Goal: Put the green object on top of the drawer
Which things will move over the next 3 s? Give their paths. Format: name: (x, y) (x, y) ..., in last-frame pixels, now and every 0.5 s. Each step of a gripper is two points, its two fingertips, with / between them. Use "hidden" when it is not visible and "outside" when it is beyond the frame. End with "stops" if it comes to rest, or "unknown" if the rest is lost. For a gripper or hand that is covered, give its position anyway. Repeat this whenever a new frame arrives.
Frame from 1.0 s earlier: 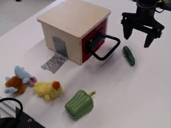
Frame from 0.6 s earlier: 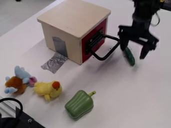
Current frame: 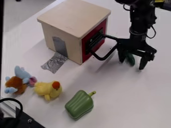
dark green toy cucumber: (129, 56) (135, 54) (138, 54) (127, 25) (103, 3) (83, 12) (81, 20)
black robot gripper: (122, 62)/(141, 69) (128, 60)/(142, 65) (132, 59)/(141, 63) (121, 30)/(129, 33) (98, 10)/(105, 12) (76, 16)/(85, 19) (70, 19)/(85, 23)

